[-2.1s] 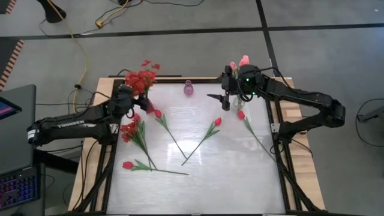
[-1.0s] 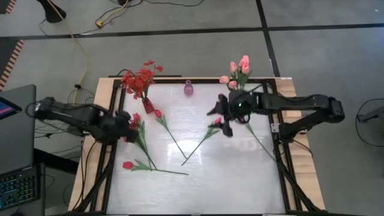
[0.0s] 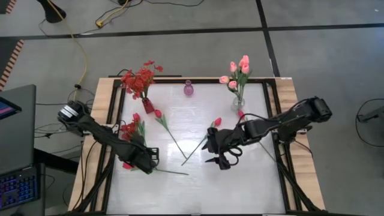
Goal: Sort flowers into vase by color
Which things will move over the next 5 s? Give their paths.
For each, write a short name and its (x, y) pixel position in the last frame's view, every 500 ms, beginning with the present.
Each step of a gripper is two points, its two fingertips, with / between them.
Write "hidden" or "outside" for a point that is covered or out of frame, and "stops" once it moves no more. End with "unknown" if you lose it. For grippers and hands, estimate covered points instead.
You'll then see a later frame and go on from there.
red blossom sprig: (137, 143) (137, 143) (141, 138) (149, 132) (159, 126) (165, 117) (163, 102) (166, 90) (154, 88) (159, 97) (159, 104)
red tulip: (143, 140) (143, 140) (146, 139) (149, 138) (151, 137) stops
robot's left gripper: (142, 153)/(148, 153) (144, 155)/(150, 154) (146, 153)/(149, 153) (150, 149)/(150, 149) (152, 150)/(152, 150) (166, 136)/(166, 136) (158, 111)/(158, 111) (163, 100)/(163, 100) (155, 93)/(155, 93) (159, 97)/(159, 97) (155, 108)/(155, 108)
robot's right gripper: (206, 162)/(202, 150) (208, 167)/(204, 154) (206, 162)/(203, 150) (208, 162)/(205, 150) (207, 163)/(204, 151) (206, 163)/(203, 151) (201, 157)/(198, 145) (196, 137)/(194, 125) (194, 126)/(193, 115) stops

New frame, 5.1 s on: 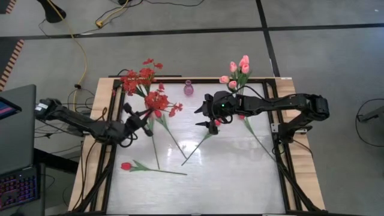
red blossom sprig: (158, 106) (156, 100) (154, 95) (153, 90) (151, 86) (152, 87) (153, 87) (152, 87) (152, 88) (151, 87) (148, 88)
robot's left gripper: (153, 109)/(153, 109) (152, 100)/(152, 100) (152, 93)/(152, 93) (151, 92)/(151, 92) (152, 94)/(152, 94) (152, 96)/(152, 96) (151, 98)/(151, 98) (151, 97)/(151, 97) (150, 98)/(150, 98) (149, 98)/(150, 98) (149, 94)/(153, 99)

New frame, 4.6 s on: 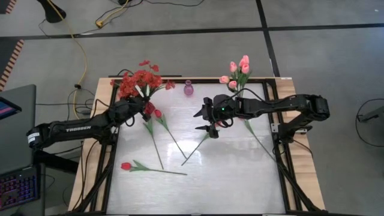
robot's left gripper: (149, 97)/(150, 98) (149, 93)/(154, 99) (143, 95)/(148, 101) (142, 111)/(145, 117) (136, 129)/(137, 135) (141, 140)/(141, 146) (147, 143)/(144, 150) (143, 147)/(141, 154) (150, 145)/(149, 153) (183, 148)/(183, 157) (197, 139)/(199, 151)
robot's right gripper: (195, 128)/(194, 117) (195, 126)/(194, 114) (195, 125)/(194, 114) (195, 125)/(194, 114) (195, 130)/(195, 118) (194, 138)/(195, 126) (196, 148)/(198, 136) (203, 159)/(204, 147) (211, 159)/(213, 148) (217, 155)/(221, 145) (220, 161)/(225, 151)

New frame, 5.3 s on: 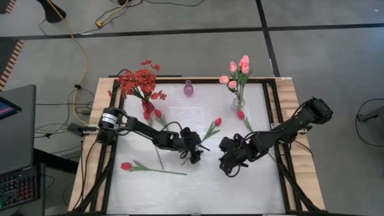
red tulip: (204, 139) (204, 139) (207, 135) (182, 125) (182, 140) (185, 144) (186, 144) (187, 141) (190, 127) (192, 96) (194, 72)
robot's left gripper: (199, 140)/(203, 151) (200, 142)/(202, 147) (199, 141)/(199, 141) (180, 130)/(180, 130) (179, 148)/(179, 148) (180, 151)/(180, 151) (181, 148)/(181, 148) (181, 147)/(181, 148) (188, 138)/(186, 145) (169, 133)/(171, 140) (165, 130)/(167, 137)
robot's right gripper: (219, 160)/(224, 150) (219, 159)/(224, 150) (219, 164)/(224, 154) (208, 164)/(212, 151) (183, 155)/(183, 141) (182, 159)/(180, 144) (181, 155)/(179, 143) (179, 147)/(179, 145) (183, 129)/(184, 128) (186, 93)/(187, 92) (192, 70)/(193, 69)

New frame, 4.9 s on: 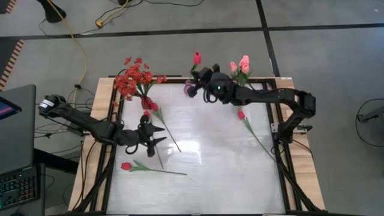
small purple vase: (188, 88) (188, 88) (188, 88) (189, 89) (190, 90) (192, 94) (190, 98) stops
robot's right gripper: (191, 72)/(191, 72) (192, 70)/(192, 70) (190, 73)/(190, 72) (192, 73)/(192, 72) (192, 75)/(193, 75) (191, 80)/(191, 79) (190, 81)/(191, 80) (189, 82)/(192, 79) (192, 83)/(197, 78) (189, 102)/(191, 94) (201, 143)/(200, 134)

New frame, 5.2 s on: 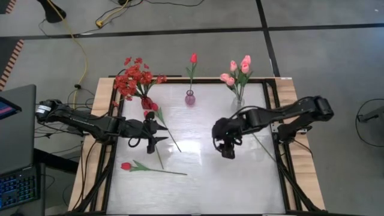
red tulip: (254, 134) (254, 134) (254, 134) (254, 134) (254, 135) (243, 137) (212, 135) (203, 113) (195, 90) (190, 76) (190, 78)
robot's right gripper: (216, 149)/(216, 141) (234, 134)/(239, 129) (243, 133)/(249, 129) (252, 136)/(257, 131) (251, 136)/(254, 133) (247, 139)/(247, 138) (206, 139)/(206, 139) (186, 96)/(186, 95) (187, 74)/(188, 74) (189, 74)/(189, 74) (191, 75)/(191, 75)

